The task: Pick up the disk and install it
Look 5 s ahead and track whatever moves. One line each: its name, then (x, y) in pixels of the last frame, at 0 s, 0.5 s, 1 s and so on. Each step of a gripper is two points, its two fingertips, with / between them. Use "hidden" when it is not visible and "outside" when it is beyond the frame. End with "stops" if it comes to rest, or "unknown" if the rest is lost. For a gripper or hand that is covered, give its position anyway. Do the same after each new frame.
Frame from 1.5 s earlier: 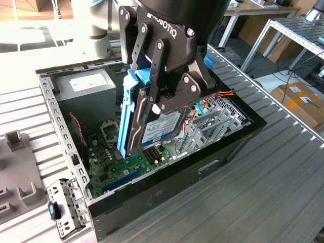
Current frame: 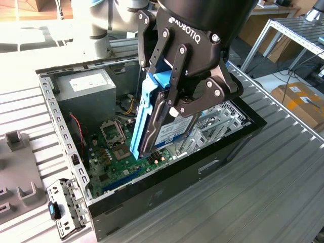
hard disk in blue caddy: (175, 109) (182, 109) (188, 109) (192, 106) (194, 104) (197, 102) (208, 100) (212, 99) (217, 98) (222, 96) (228, 95)
gripper: (156, 106)/(168, 121) (161, 107)/(173, 122) (170, 106)/(182, 121) (176, 104)/(188, 118) (174, 100)/(185, 115) (176, 99)/(187, 114) (187, 96)/(197, 110) (193, 95)/(203, 108) (198, 94)/(208, 107) (203, 92)/(213, 105) (209, 90)/(219, 103)

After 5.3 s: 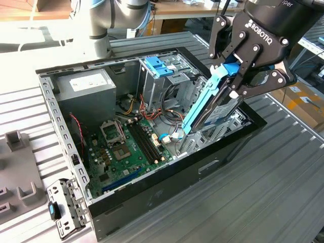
hard disk in blue caddy: (232, 94) (237, 93) (242, 92) (245, 91) (245, 92) (245, 92) stops
gripper: (212, 89)/(222, 102) (218, 88)/(228, 100) (226, 86)/(235, 97) (229, 86)/(239, 97) (229, 87)/(239, 98) (230, 86)/(240, 97) (228, 84)/(237, 95) stops

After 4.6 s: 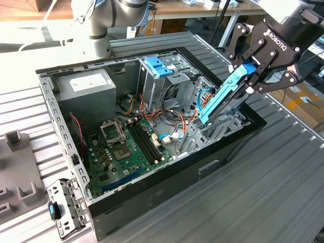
hard disk in blue caddy: (244, 90) (243, 90) (242, 91) (236, 93) (236, 94) (236, 95) (235, 96) (235, 96) (234, 97) (231, 99) (227, 102)
gripper: (229, 84)/(238, 95) (229, 84)/(238, 95) (229, 85)/(238, 96) (221, 88)/(230, 98) (220, 89)/(230, 99) (220, 90)/(229, 100) (220, 91)/(229, 101) (220, 92)/(229, 102) (220, 93)/(229, 103) (218, 96)/(227, 105) (217, 99)/(225, 108)

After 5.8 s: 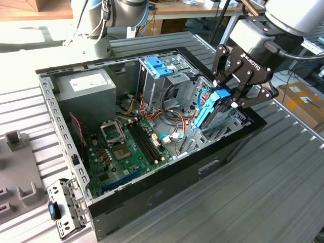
hard disk in blue caddy: (220, 109) (220, 110) (220, 110) (213, 119) (204, 131) stops
gripper: (215, 98)/(226, 110) (216, 99)/(225, 109) (216, 99)/(225, 109) (216, 99)/(225, 109) (215, 97)/(227, 111) (215, 97)/(227, 110) (218, 102)/(223, 107) (221, 104)/(221, 104) (221, 104)/(221, 104) (219, 108)/(219, 108) (218, 111)/(218, 111)

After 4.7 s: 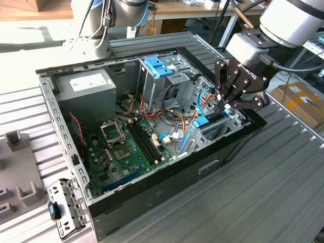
gripper: (219, 109)/(219, 109) (219, 112)/(219, 112) (224, 112)/(225, 112) (229, 111)/(229, 111) (229, 111)/(229, 111) (229, 110)/(229, 111) (230, 110)/(230, 111) (232, 110)/(232, 110) stops

